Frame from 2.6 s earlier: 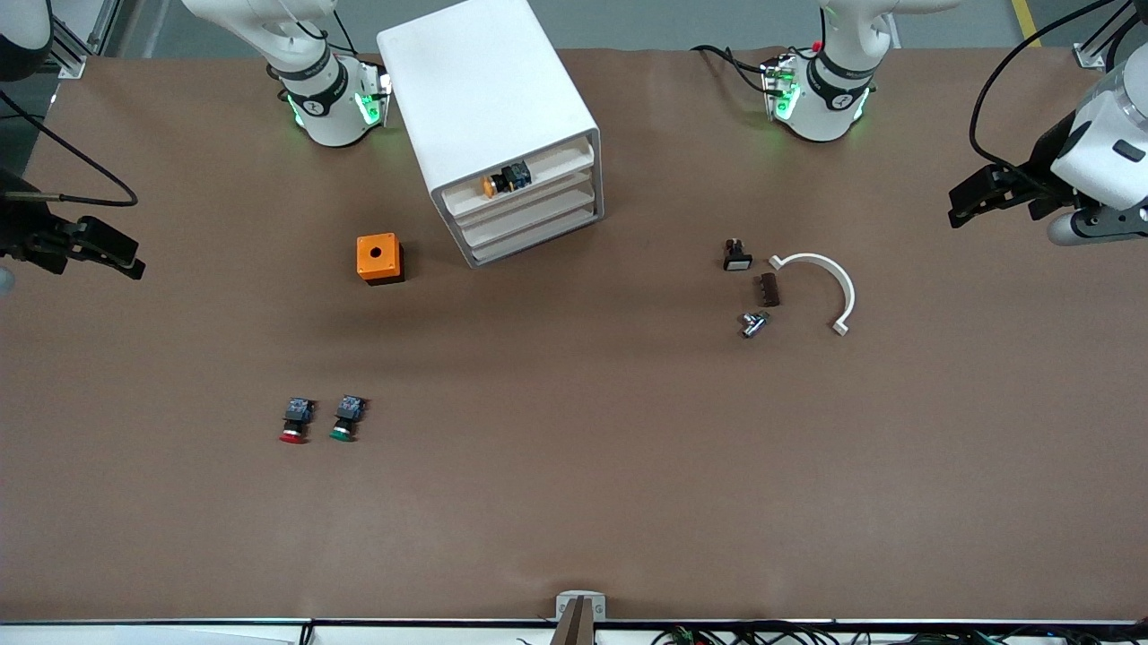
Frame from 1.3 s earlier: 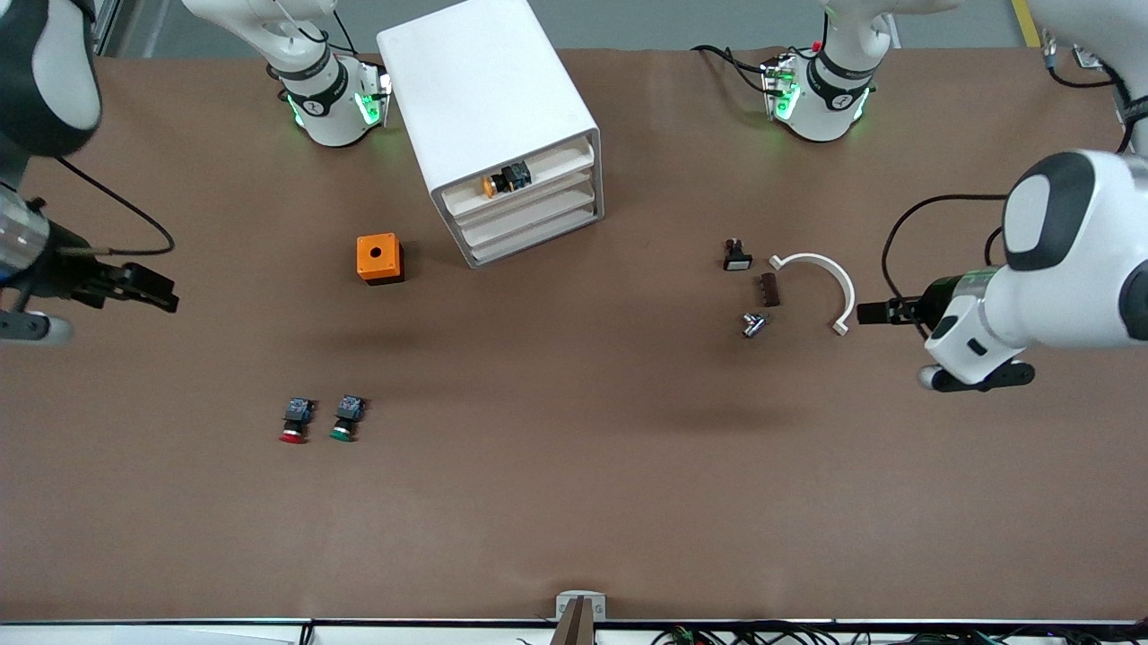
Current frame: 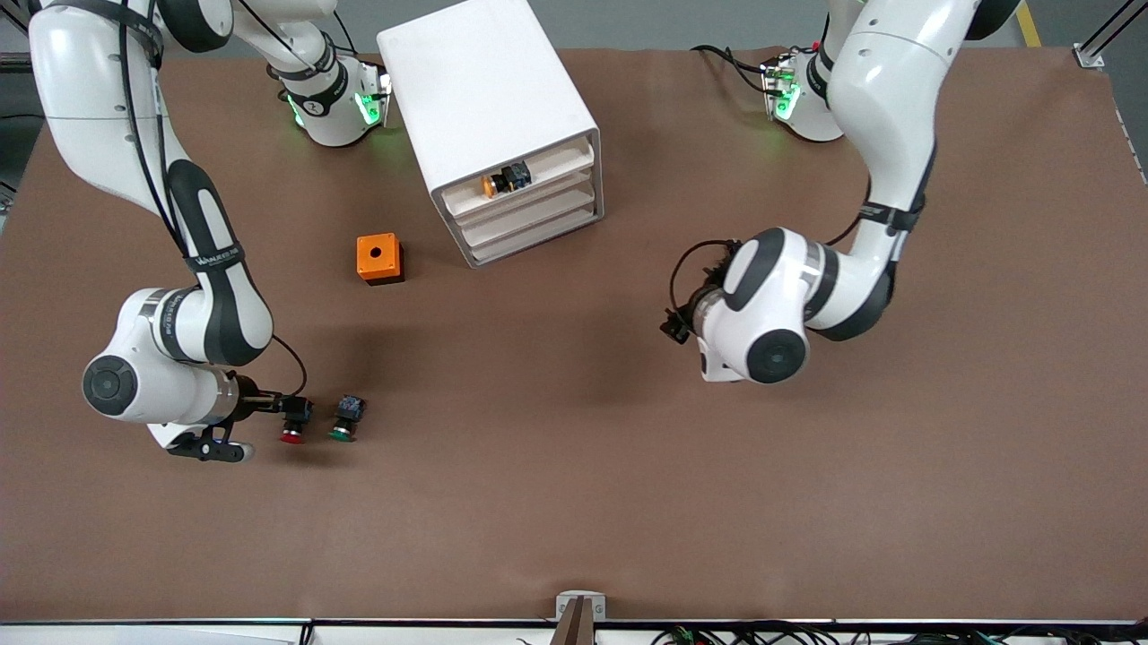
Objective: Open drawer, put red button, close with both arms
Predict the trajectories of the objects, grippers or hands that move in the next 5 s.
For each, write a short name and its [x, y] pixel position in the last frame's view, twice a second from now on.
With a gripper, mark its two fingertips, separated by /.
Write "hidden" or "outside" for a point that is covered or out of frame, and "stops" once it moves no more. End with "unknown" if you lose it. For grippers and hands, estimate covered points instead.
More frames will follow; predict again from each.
red push button: [296, 421] [290, 422] [284, 423] [278, 425] [285, 401] [304, 373] [367, 341] [438, 302] [486, 283] [520, 275] [551, 267]
white cabinet drawer: [504, 165] [504, 165] [504, 165] [504, 165] [504, 165] [504, 165] [508, 174] [530, 219] [538, 235] stops
robot's left gripper: [669, 310]/[703, 272] [612, 270]/[624, 225] [577, 244]/[572, 206] [553, 226]/[544, 198] [536, 208]/[528, 185] [531, 194]/[529, 189] [536, 209]/[534, 203] [568, 269]/[567, 263] [573, 293]/[568, 274] [625, 337]/[620, 294] [689, 368]/[689, 316]
robot's right gripper: [254, 400]/[299, 405] [276, 404]/[313, 409] [296, 407]/[315, 409] [279, 404]/[299, 407] [289, 376]/[311, 382] [310, 345]/[332, 355] [383, 313]/[402, 329] [450, 276]/[465, 295] [528, 249]/[540, 269] [567, 238]/[577, 257] [557, 244]/[571, 273]

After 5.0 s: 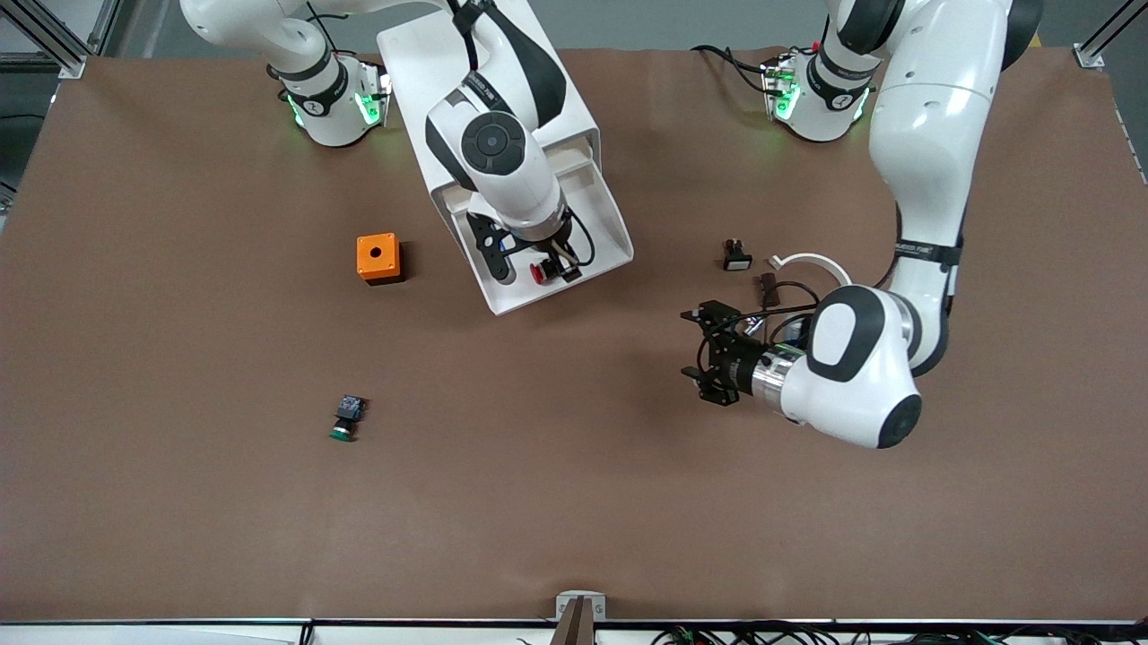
red push button: [551, 267] [554, 265] [554, 265] [554, 265] [554, 265] hidden hidden hidden [520, 193] stops
white cabinet drawer: [538, 235] [538, 235] [538, 235] [538, 235] [537, 232] [521, 200] [508, 173] [504, 165] stops
robot's left gripper: [683, 366]/[682, 315] [733, 370]/[748, 314] [701, 356]/[741, 317] [603, 336]/[649, 310] [553, 299]/[599, 280] [528, 264]/[574, 247] [505, 230]/[549, 211] [513, 240]/[556, 219] [622, 332]/[669, 300] [791, 338]/[847, 307] [931, 261]/[1001, 240]
robot's right gripper: [559, 243]/[572, 270] [477, 278]/[506, 322] [335, 300]/[375, 337] [159, 291]/[210, 309] [90, 259]/[155, 267] [86, 252]/[154, 258] [84, 251]/[153, 258] [84, 251]/[152, 258] [70, 268]/[140, 274] stops

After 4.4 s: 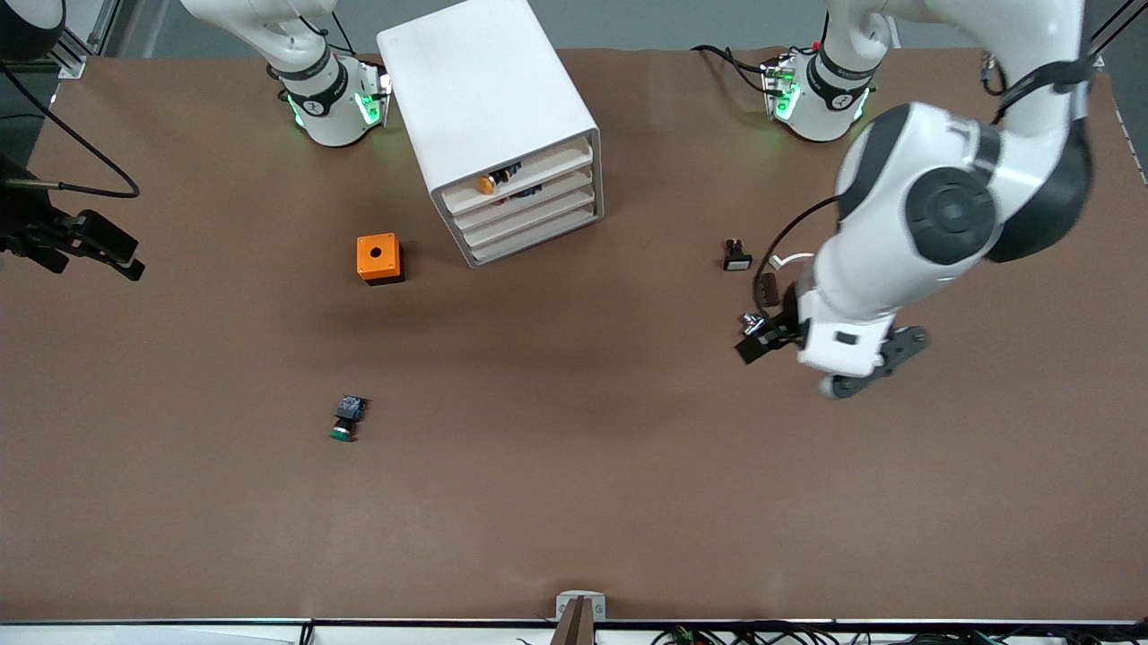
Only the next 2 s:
robot's left gripper: [748, 351]/[801, 319] [900, 285]/[966, 260] [952, 218]/[1026, 202] [954, 180]/[1027, 168] [954, 181]/[1027, 171]

